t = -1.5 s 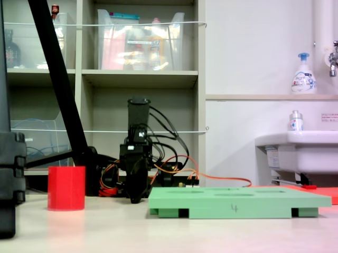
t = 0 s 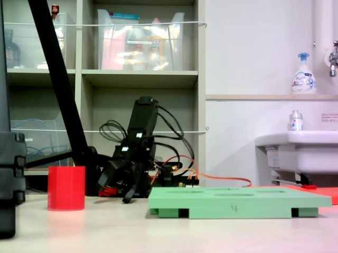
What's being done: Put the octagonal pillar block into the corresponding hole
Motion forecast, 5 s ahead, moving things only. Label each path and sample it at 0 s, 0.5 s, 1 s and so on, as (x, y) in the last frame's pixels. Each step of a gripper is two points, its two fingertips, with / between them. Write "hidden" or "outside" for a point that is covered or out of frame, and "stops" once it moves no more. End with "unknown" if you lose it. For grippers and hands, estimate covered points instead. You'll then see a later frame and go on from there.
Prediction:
red octagonal pillar block: (67, 188) (67, 188) (67, 188) (67, 188) (67, 188) (67, 188) (72, 188) (73, 187) (78, 184) (126, 147) (170, 150)
black robot gripper: (99, 187)/(126, 201) (83, 168)/(118, 187) (66, 150)/(110, 173) (49, 131)/(101, 158) (42, 153)/(97, 183) (29, 164)/(94, 194) (43, 179)/(95, 194) (48, 177)/(95, 190) (59, 172)/(99, 182) (108, 137)/(149, 141) (151, 140)/(191, 143)

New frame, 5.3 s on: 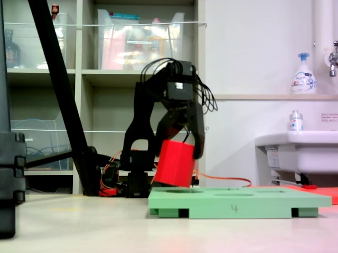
red octagonal pillar block: (175, 163) (177, 167) (182, 168) (186, 169) (188, 176) (187, 183) (185, 187) stops
black robot gripper: (157, 154)/(197, 158) (159, 158)/(198, 161) (162, 159)/(203, 163) (165, 160)/(208, 164) (168, 167)/(211, 173) (164, 177)/(209, 182) (154, 143)/(208, 155) (153, 89)/(191, 99) (151, 85)/(156, 82) (141, 174)/(145, 175) (138, 200)/(141, 200)

